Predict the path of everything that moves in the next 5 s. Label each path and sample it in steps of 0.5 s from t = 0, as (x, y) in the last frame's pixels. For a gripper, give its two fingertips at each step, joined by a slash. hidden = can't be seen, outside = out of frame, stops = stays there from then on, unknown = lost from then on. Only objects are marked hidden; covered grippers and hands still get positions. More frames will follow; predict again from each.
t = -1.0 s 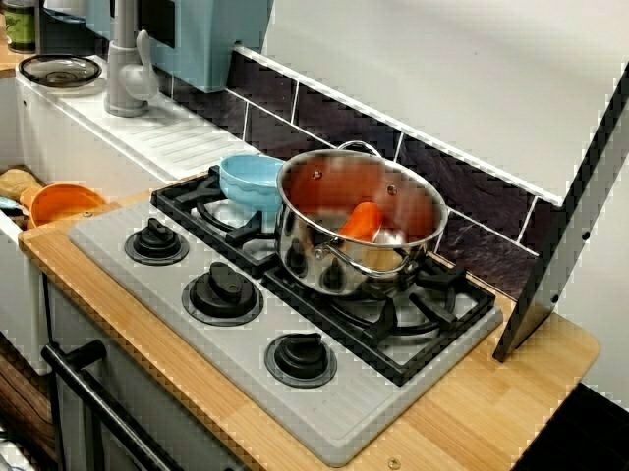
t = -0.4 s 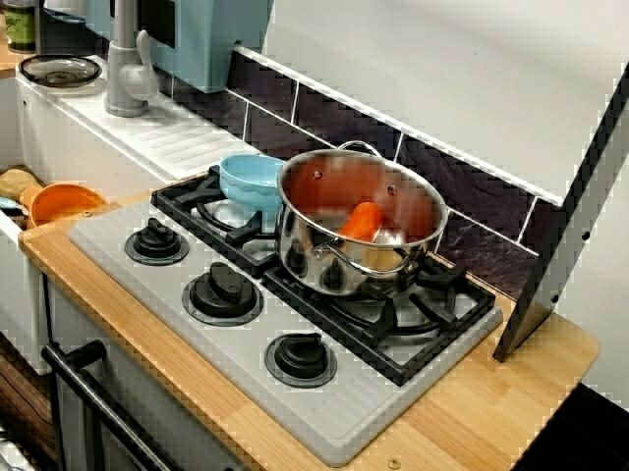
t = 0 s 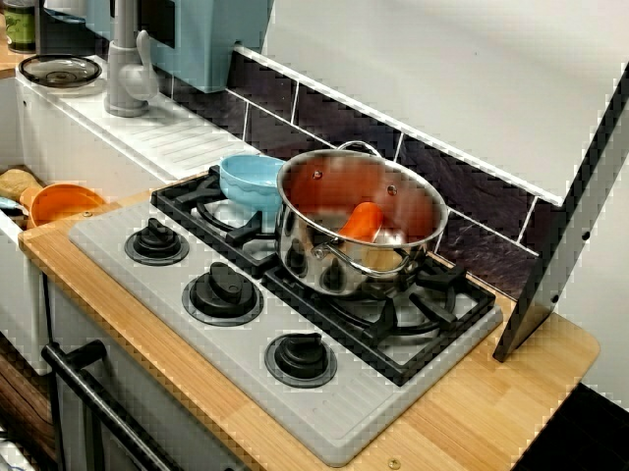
black robot gripper: outside outside (20, 4)/(92, 21) (136, 31)/(204, 52) (204, 61)/(263, 80) (227, 106)/(280, 124) (223, 129)/(272, 148) (213, 142)/(259, 163) (204, 147)/(249, 169) (196, 152)/(241, 174) (190, 157)/(236, 177)

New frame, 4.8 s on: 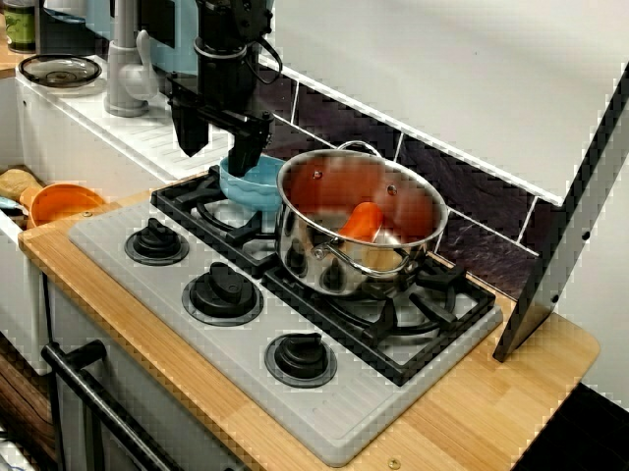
light blue bowl: (257, 183) (257, 183) (248, 179) (242, 129) (235, 80) (229, 30) hidden hidden hidden hidden hidden
black robot gripper: (191, 155)/(236, 177) (190, 160)/(237, 177) (200, 162)/(216, 170) (192, 117)/(209, 124) (184, 72)/(202, 78) (176, 27)/(195, 33) outside outside outside outside outside

